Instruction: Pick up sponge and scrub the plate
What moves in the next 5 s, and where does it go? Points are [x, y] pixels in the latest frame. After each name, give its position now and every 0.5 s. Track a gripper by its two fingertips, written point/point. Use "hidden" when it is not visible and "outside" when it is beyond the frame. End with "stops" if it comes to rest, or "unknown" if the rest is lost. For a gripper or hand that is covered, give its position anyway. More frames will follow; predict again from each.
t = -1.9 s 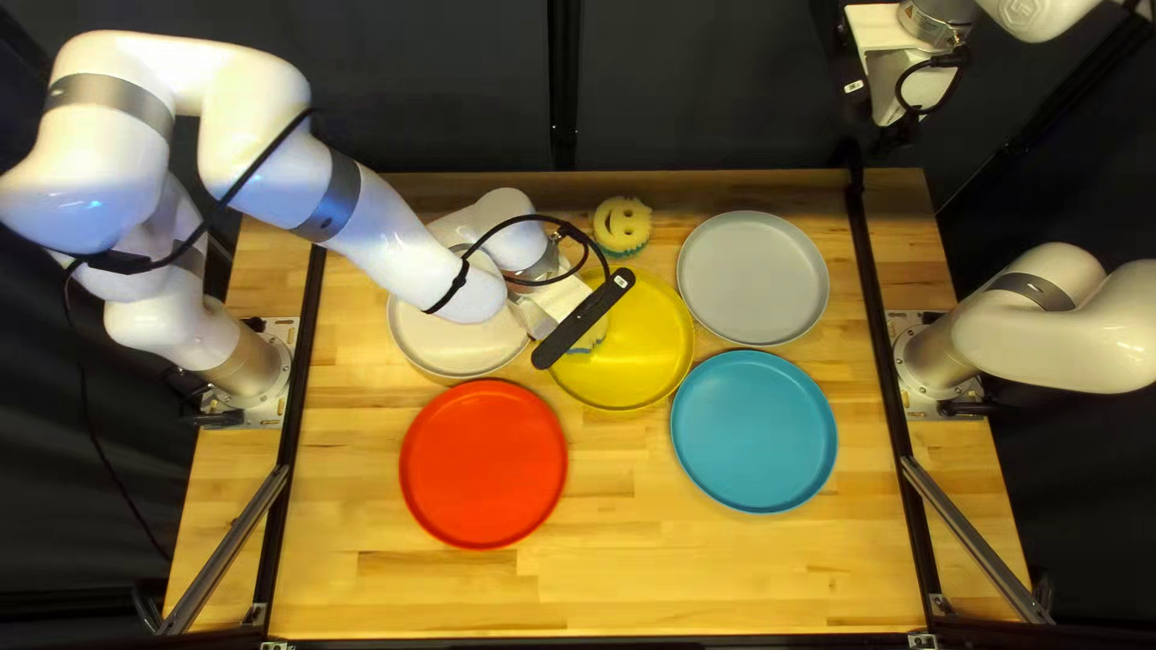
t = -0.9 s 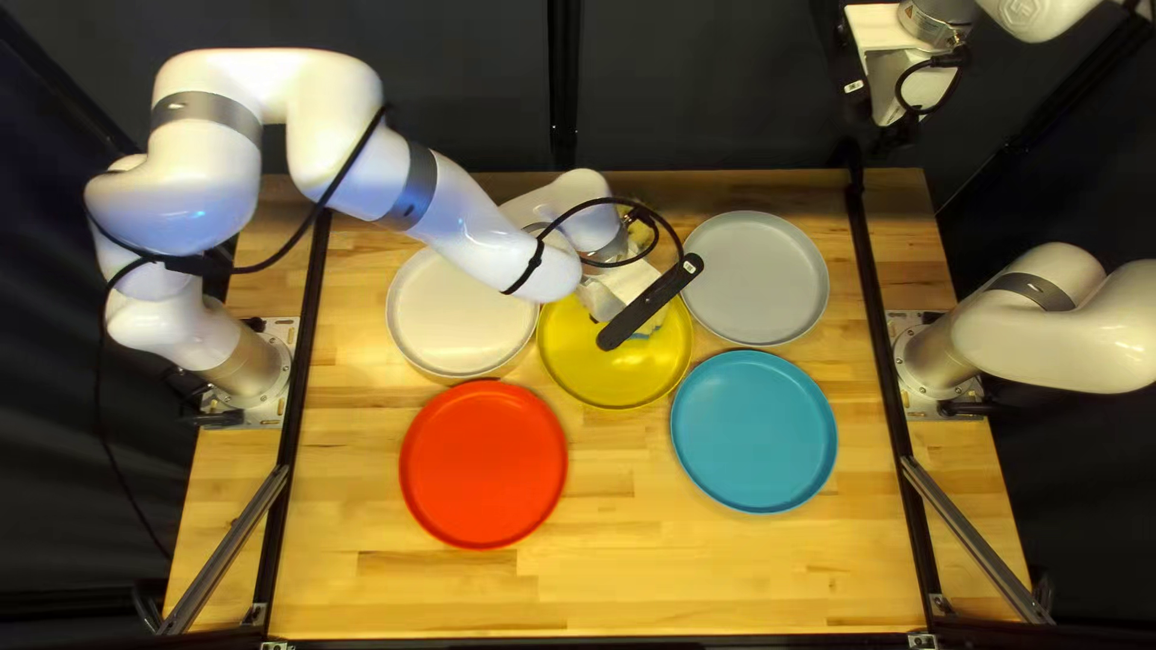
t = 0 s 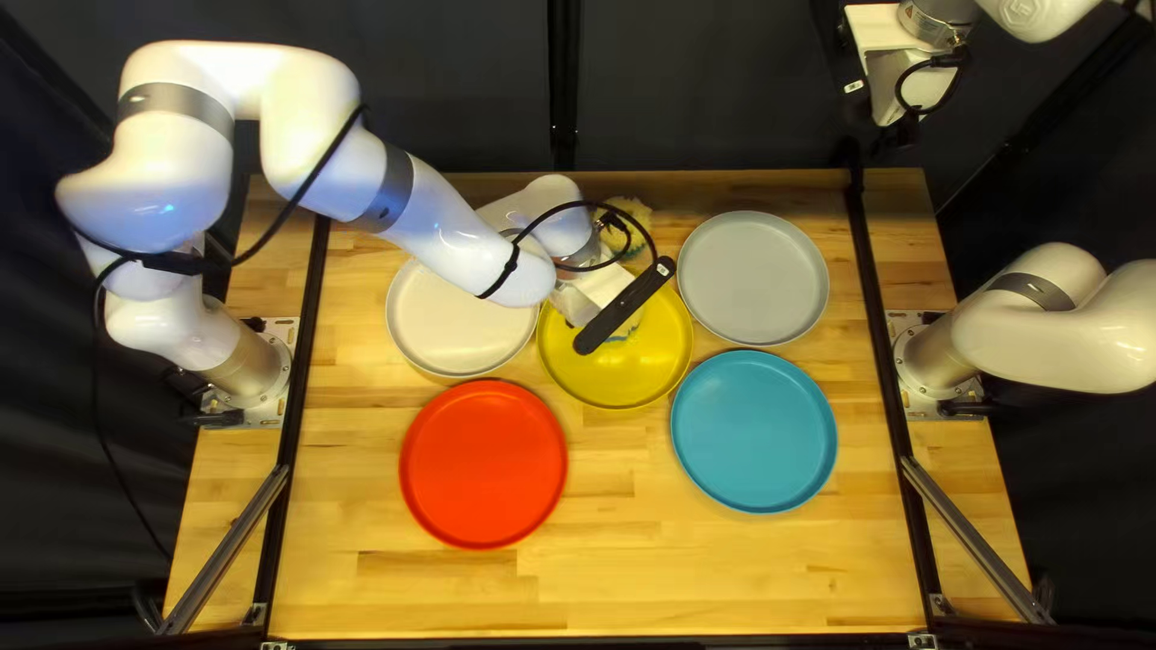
yellow smiley sponge: [616, 314] [637, 321] [602, 332] [617, 338] [640, 346] [610, 364] [616, 366] [638, 359] [602, 359] [617, 355] [628, 349]
robot's left gripper: [597, 322]/[597, 322] [621, 331]/[621, 331] [571, 345]/[571, 345] [603, 345]/[603, 345] [625, 353]/[625, 353] [581, 372]/[581, 372] [597, 373]/[597, 373] [626, 364]/[626, 364] [578, 366]/[578, 366] [608, 363]/[608, 363] [611, 354]/[611, 354]

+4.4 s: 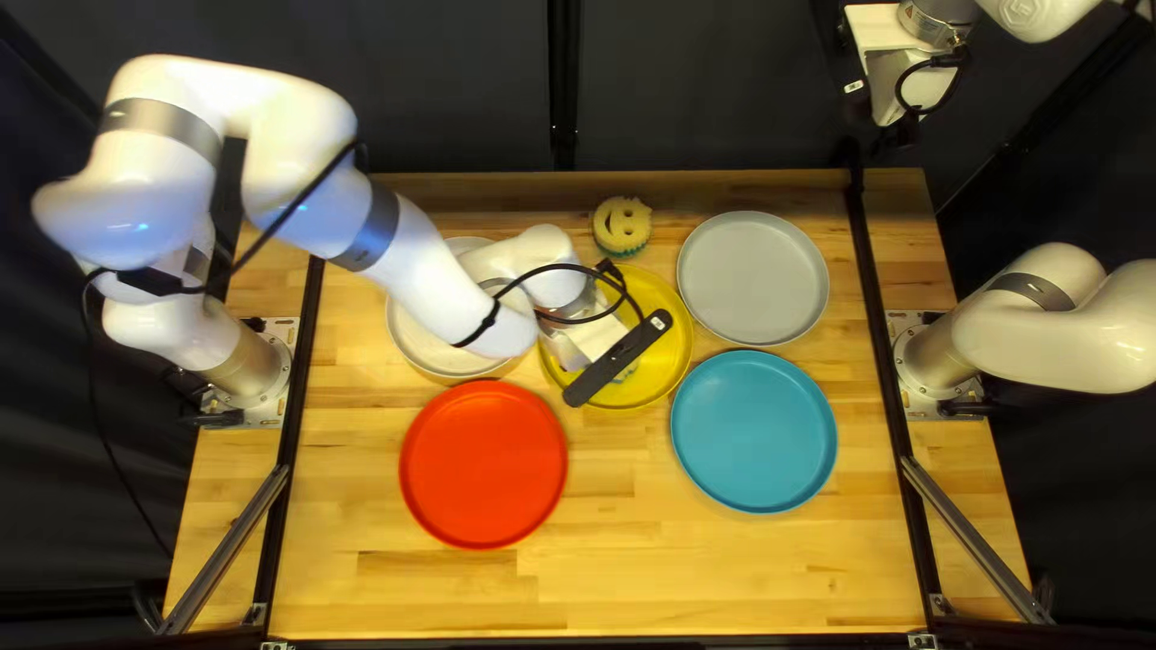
yellow smiley sponge: [612, 356] [635, 350] [587, 342] [623, 333] [623, 332] [621, 331] [617, 334] [603, 354] [583, 379] [533, 424] [509, 441]
robot's left gripper: [594, 364]/[594, 364] [621, 356]/[621, 356] [568, 349]/[568, 349] [604, 342]/[604, 342] [614, 330]/[614, 330] [584, 323]/[584, 323] [599, 345]/[599, 345] [575, 372]/[575, 372] [569, 387]/[569, 387] [521, 437]/[521, 437] [488, 466]/[488, 466]

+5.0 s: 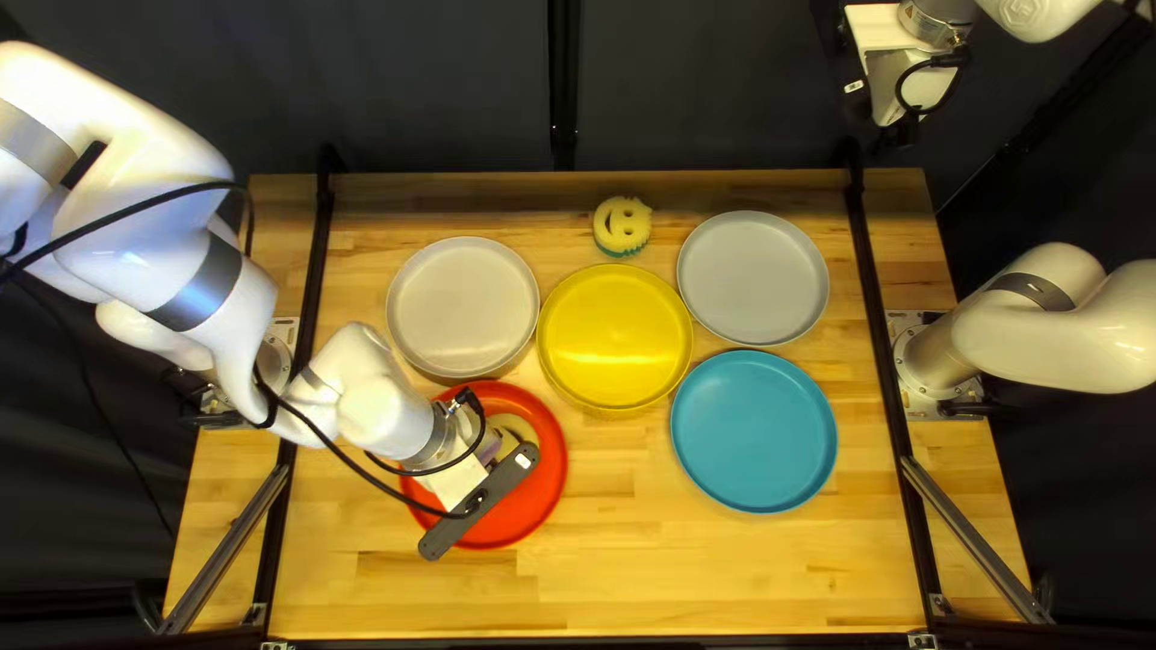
yellow smiley sponge: [508, 442] [509, 446] [500, 487] [488, 488] [476, 489] [472, 485] [479, 476] [485, 467] [477, 465] [506, 447] [509, 443]
robot's left gripper: [487, 466]/[487, 466] [488, 468]/[488, 468] [476, 511]/[476, 511] [507, 500]/[507, 500] [470, 510]/[470, 510] [457, 510]/[457, 510] [512, 477]/[512, 477] [469, 489]/[469, 489] [440, 496]/[440, 496] [497, 466]/[497, 466] [478, 471]/[478, 471]

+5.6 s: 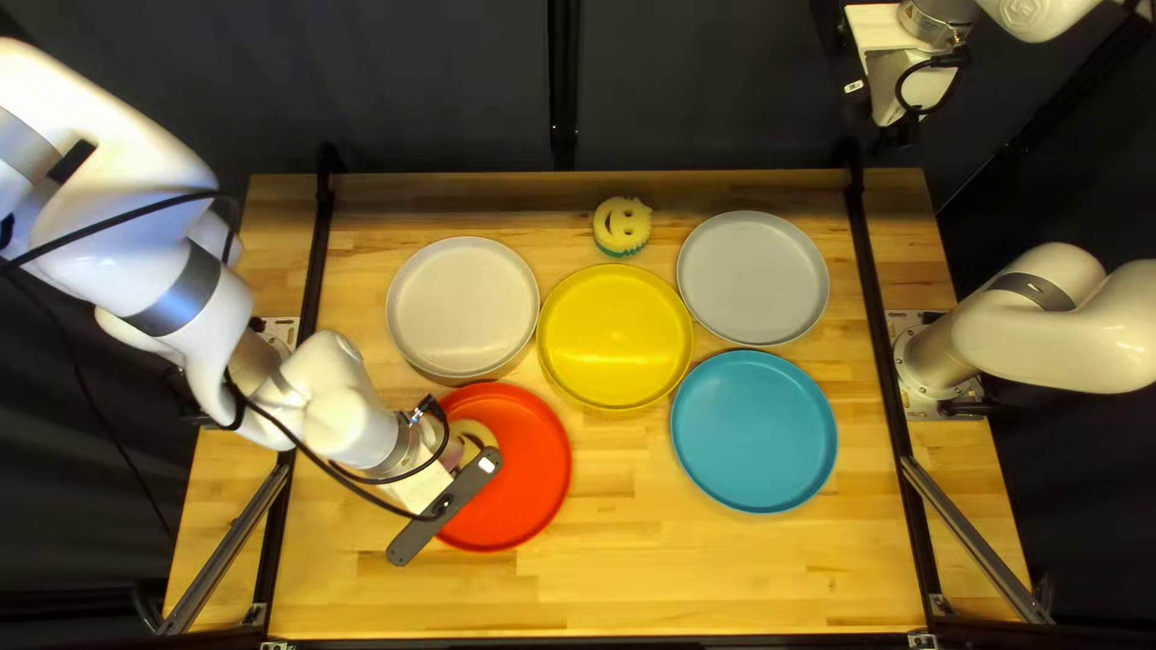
yellow smiley sponge: [471, 450] [495, 428] [480, 433] [479, 437] [504, 431] [511, 429] [516, 428] [520, 447] [509, 452] [496, 437] [500, 462]
robot's left gripper: [450, 474]/[450, 474] [488, 442]/[488, 442] [460, 456]/[460, 456] [448, 458]/[448, 458] [484, 446]/[484, 446] [490, 494]/[490, 494] [493, 457]/[493, 457] [498, 467]/[498, 467] [491, 509]/[491, 509] [476, 460]/[476, 460] [477, 487]/[477, 487]

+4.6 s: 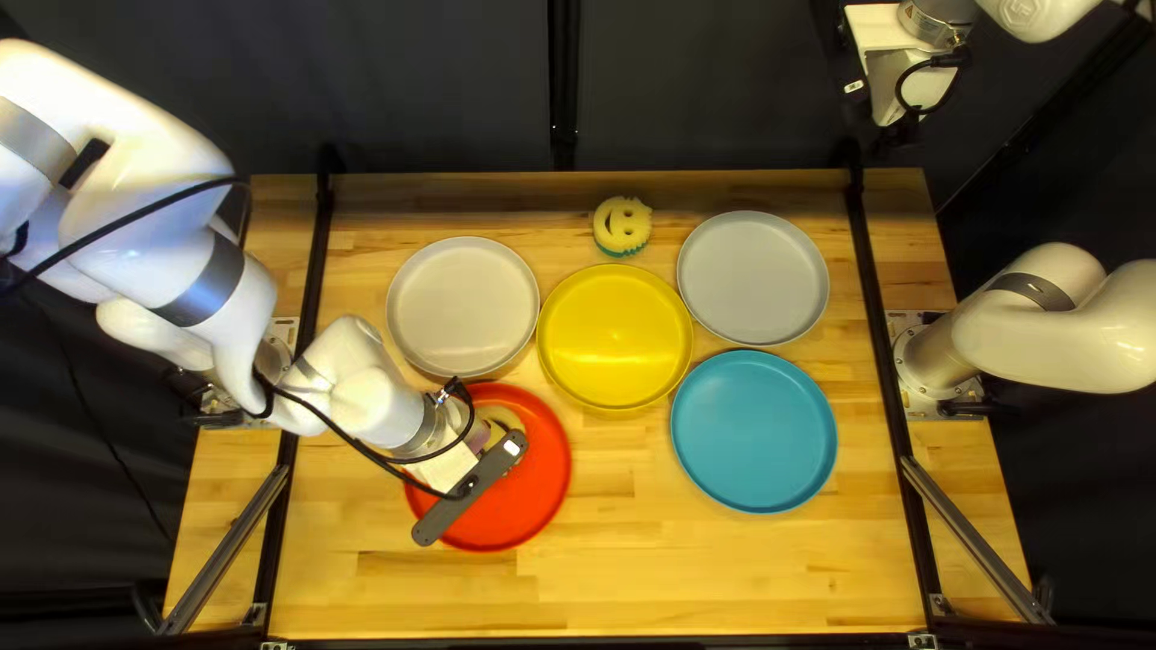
yellow smiley sponge: [495, 435] [501, 467] [493, 465] [479, 449] [480, 468] [475, 478] [474, 471] [482, 459] [493, 446] [504, 440] [513, 466]
robot's left gripper: [476, 458]/[476, 458] [479, 494]/[479, 494] [476, 496]/[476, 496] [451, 465]/[451, 465] [464, 505]/[464, 505] [444, 495]/[444, 495] [439, 488]/[439, 488] [481, 514]/[481, 514] [468, 464]/[468, 464] [488, 468]/[488, 468] [502, 513]/[502, 513]

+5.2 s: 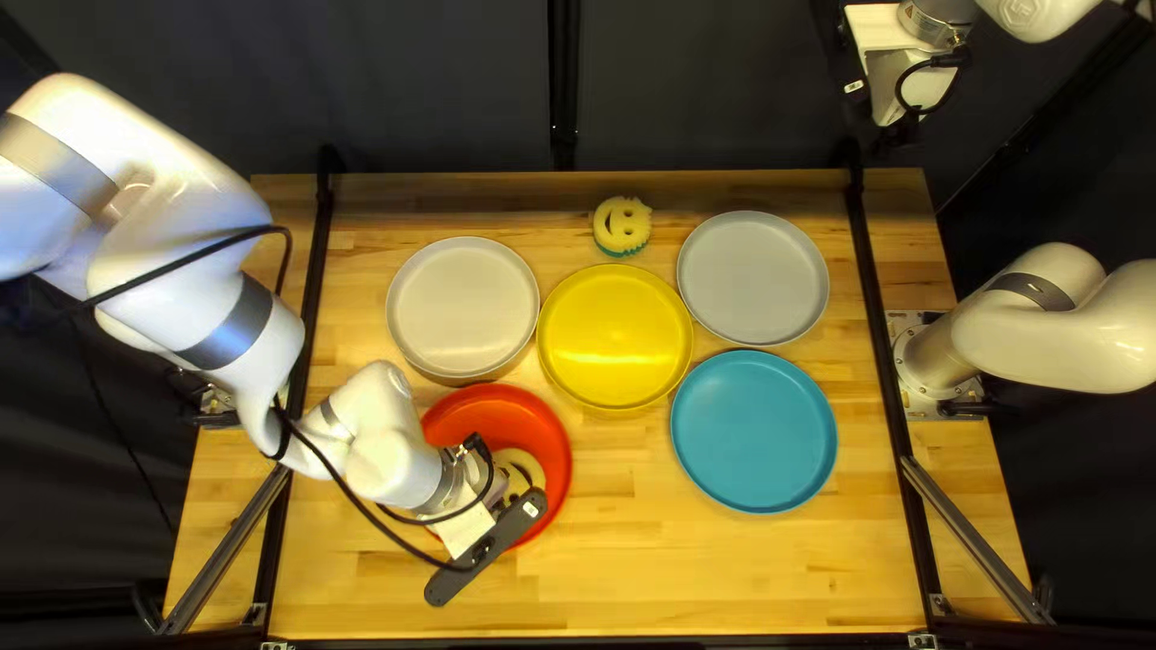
yellow smiley sponge: [517, 477] [521, 456] [527, 453] [514, 443] [508, 450] [506, 482] [507, 462] [515, 444] [527, 454] [518, 435] [533, 444]
robot's left gripper: [493, 502]/[493, 502] [488, 454]/[488, 454] [512, 490]/[512, 490] [496, 470]/[496, 470] [481, 469]/[481, 469] [486, 520]/[486, 520] [468, 463]/[468, 463] [499, 471]/[499, 471] [506, 478]/[506, 478] [483, 453]/[483, 453] [549, 481]/[549, 481]

